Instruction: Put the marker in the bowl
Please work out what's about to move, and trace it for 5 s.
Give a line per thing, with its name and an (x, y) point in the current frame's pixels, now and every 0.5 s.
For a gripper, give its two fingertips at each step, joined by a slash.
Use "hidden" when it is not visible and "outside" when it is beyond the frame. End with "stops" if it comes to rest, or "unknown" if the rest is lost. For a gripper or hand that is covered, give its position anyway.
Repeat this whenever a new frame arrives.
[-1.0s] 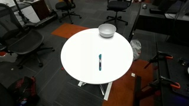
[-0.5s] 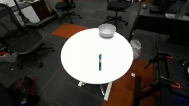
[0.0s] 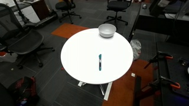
gripper: (151, 9)/(153, 15) (142, 23)/(133, 29) (133, 34)/(119, 36) (126, 43)/(110, 43) (119, 49)/(103, 49) (112, 52)/(99, 53) (108, 55)/(96, 56) (107, 58)/(95, 59) (106, 61)/(94, 62) (103, 62)/(96, 63) (100, 61)/(98, 61)

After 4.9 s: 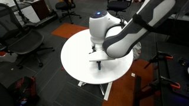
teal marker: (99, 62) (98, 56) (100, 44) (106, 34) (110, 27) (110, 23) (108, 24) (106, 30) (105, 32) stops
gripper: (100, 61)/(98, 62) (99, 55)/(97, 56) (101, 42)/(99, 43) (106, 31)/(104, 32) (110, 25)/(108, 26) (110, 22)/(108, 23) (109, 24)/(107, 24) (109, 24)/(106, 26) (110, 21)/(103, 24) (112, 13)/(104, 16) (119, 5)/(110, 8)

